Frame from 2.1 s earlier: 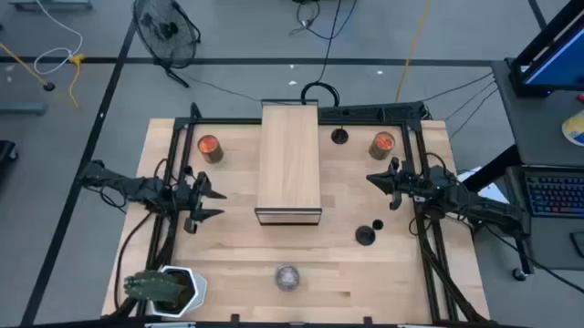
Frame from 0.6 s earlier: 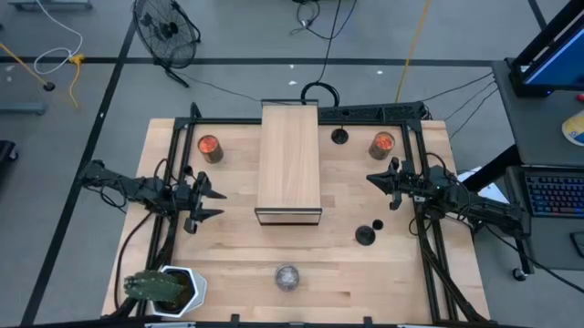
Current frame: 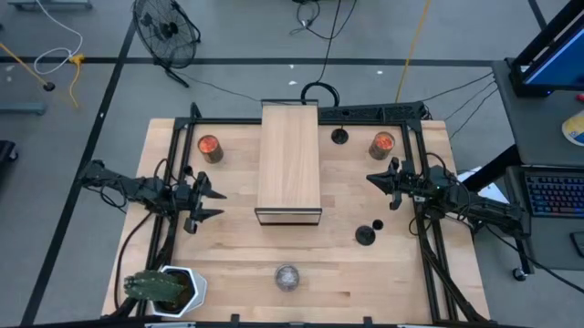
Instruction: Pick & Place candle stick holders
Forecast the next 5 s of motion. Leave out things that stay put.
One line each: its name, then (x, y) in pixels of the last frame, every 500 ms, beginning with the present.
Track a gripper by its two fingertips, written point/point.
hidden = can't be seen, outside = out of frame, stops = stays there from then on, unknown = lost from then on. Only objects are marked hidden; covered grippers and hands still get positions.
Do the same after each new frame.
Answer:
robot's left gripper: (227, 199)/(224, 212) (227, 199)/(224, 212) (227, 199)/(224, 212) (227, 199)/(224, 212) (227, 199)/(224, 212) (227, 199)/(224, 212) (227, 199)/(224, 212) (227, 199)/(224, 212) (226, 184)/(227, 197) (226, 183)/(226, 195) (213, 164)/(211, 173)

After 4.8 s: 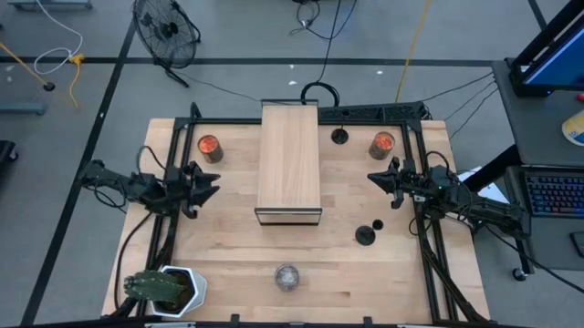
robot's left gripper: (220, 176)/(219, 187) (207, 152)/(209, 161) (199, 148)/(206, 155) (185, 163)/(194, 171) (185, 162)/(194, 170) (182, 167)/(194, 171) (182, 164)/(193, 169) (179, 160)/(191, 165) (175, 161)/(186, 166) (175, 164)/(186, 170) (173, 170)/(184, 176)

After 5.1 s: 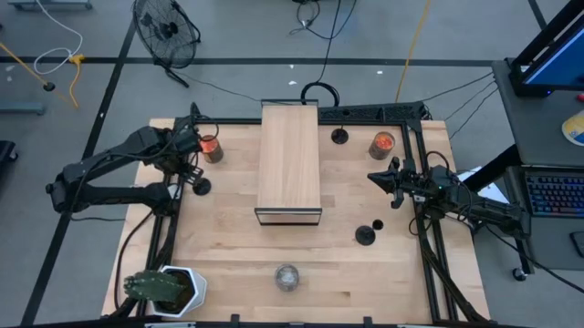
black candlestick holder: (197, 181) (197, 181) (198, 179) (199, 177) (205, 171) (219, 141) (243, 112) (264, 96) (274, 99) (274, 103) (273, 105)
robot's left gripper: (173, 170)/(184, 176) (179, 167)/(190, 173) (185, 168)/(187, 169) (189, 171)/(189, 171) (193, 170)/(194, 170) (202, 145)/(203, 145) (224, 106)/(224, 106) (253, 88)/(253, 88) (258, 93)/(259, 93) stops

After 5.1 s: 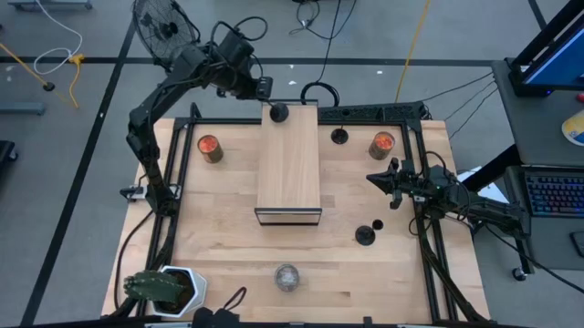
robot's left gripper: (260, 97)/(260, 97) (259, 97)/(260, 97) (259, 98)/(260, 98) (258, 97)/(261, 98) (262, 92)/(266, 92) (250, 93)/(254, 95) (234, 113)/(237, 116) (237, 138)/(240, 141) (229, 142)/(231, 145) (228, 153)/(229, 155) (224, 153)/(226, 156)
robot's right gripper: (366, 178)/(366, 178) (366, 178)/(366, 178) (366, 178)/(366, 178) (366, 178)/(366, 178) (366, 178)/(366, 178) (368, 175)/(368, 175) (374, 166)/(374, 166) (367, 148)/(367, 148) (355, 118)/(355, 118) (351, 108)/(351, 108) (347, 107)/(347, 107)

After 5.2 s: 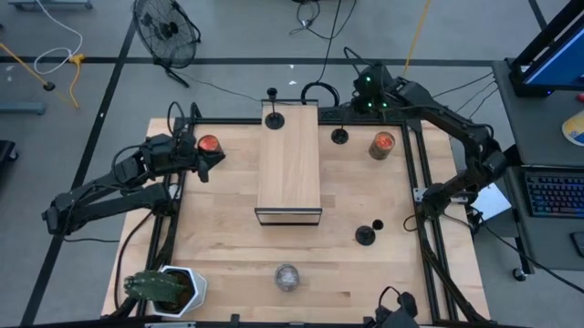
black candlestick holder: (341, 128) (341, 128) (341, 128) (341, 128) (342, 127) (343, 120) (344, 113) (331, 115) (317, 116) (306, 117) (306, 117)
robot's left gripper: (224, 153)/(226, 156) (224, 153)/(226, 155) (229, 165)/(229, 169) stops
robot's right gripper: (348, 106)/(348, 106) (347, 106)/(354, 103) (345, 108)/(352, 106) (344, 109)/(351, 108) (342, 111)/(348, 110) (344, 112)/(344, 111) (350, 108)/(350, 108) (356, 106)/(356, 106) (343, 101)/(343, 101) (328, 103)/(328, 103) (322, 104)/(322, 104)

